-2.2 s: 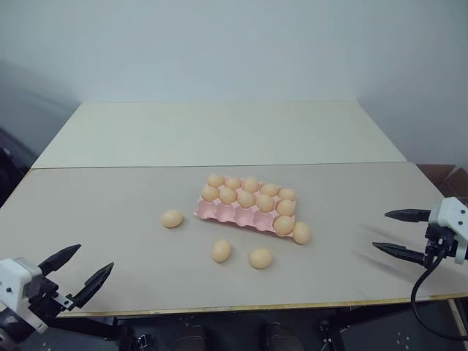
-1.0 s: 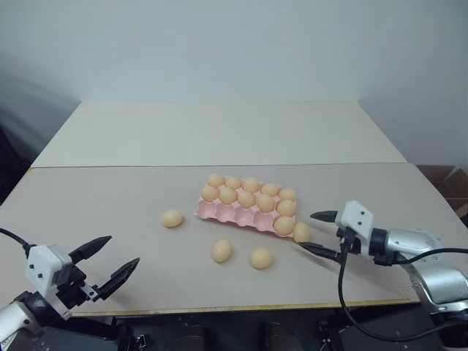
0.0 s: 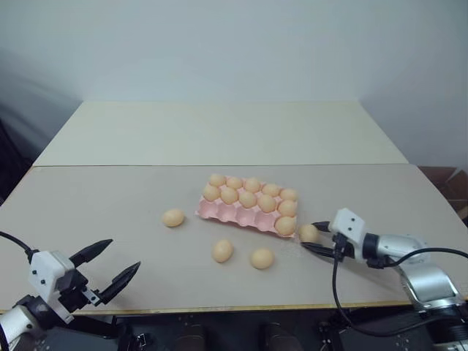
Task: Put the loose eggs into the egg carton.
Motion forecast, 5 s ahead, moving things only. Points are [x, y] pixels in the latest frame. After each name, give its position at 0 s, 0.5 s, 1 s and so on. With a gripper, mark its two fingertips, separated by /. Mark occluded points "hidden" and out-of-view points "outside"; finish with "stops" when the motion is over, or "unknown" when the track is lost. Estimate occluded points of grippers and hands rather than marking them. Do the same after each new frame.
beige egg: [308, 234] [297, 227] [270, 221] [259, 219] [259, 219] [260, 219] [260, 218] [258, 218] stops
beige egg: [262, 258] [260, 258] [258, 258] [257, 257] [257, 257] [258, 257] [257, 257] [257, 250] [245, 219] [237, 209] [235, 214]
left gripper: [113, 239]/[140, 262] [116, 242]/[143, 263] [120, 243]/[147, 264] [119, 241]/[145, 263] [113, 237]/[138, 261] [118, 234]/[144, 257] [120, 235]/[147, 258] [120, 237]/[147, 260] [123, 239]/[149, 261] [129, 239]/[154, 262] [111, 231]/[140, 249]
right gripper: [310, 224]/[301, 243] [300, 211]/[290, 233] [274, 198]/[264, 225] [282, 208]/[276, 240] [313, 233]/[312, 271] [278, 233]/[275, 270] [255, 241]/[252, 272] [253, 238]/[250, 262] [243, 208]/[237, 227] [237, 190]/[228, 215] [270, 211]/[263, 243]

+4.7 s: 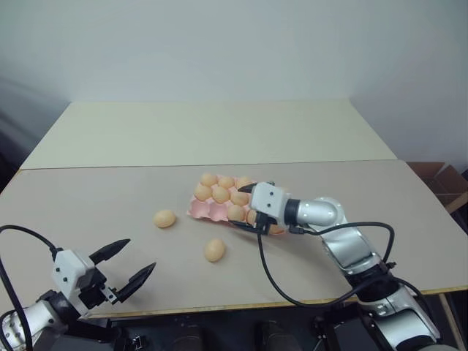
beige egg: [164, 219] [164, 219] [168, 218] [167, 218] [169, 218] [182, 189] [210, 194] [220, 205] stops
left gripper: [131, 239]/[156, 263] [98, 225]/[129, 240] [142, 195]/[165, 212] [165, 208]/[184, 224] [166, 210]/[181, 219] [178, 183]/[197, 191] [211, 185]/[225, 200] [204, 200]/[214, 225] [178, 225]/[184, 259] [196, 227]/[201, 261] [223, 230]/[231, 260]
right gripper: [238, 190]/[227, 220] [291, 224]/[286, 259] [290, 219]/[282, 252] [298, 218]/[287, 249] [298, 215]/[286, 246] [295, 216]/[282, 246] [296, 218]/[282, 246] [297, 218]/[282, 247] [297, 219]/[282, 248] [301, 223]/[288, 253] [305, 224]/[292, 257]

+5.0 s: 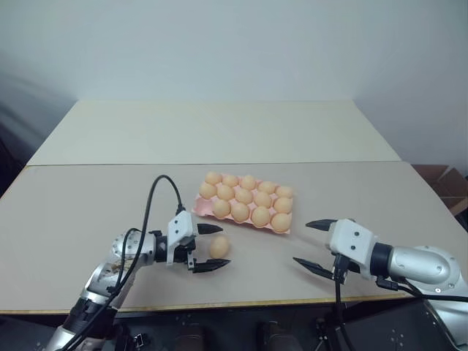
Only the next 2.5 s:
beige egg: [219, 248] [207, 227] [194, 205] [198, 201] [203, 204] [201, 205]
left gripper: [223, 230]/[231, 260] [211, 211]/[220, 235] [198, 193]/[208, 209] [198, 184]/[212, 200] [189, 188]/[207, 209] [167, 207]/[184, 231]

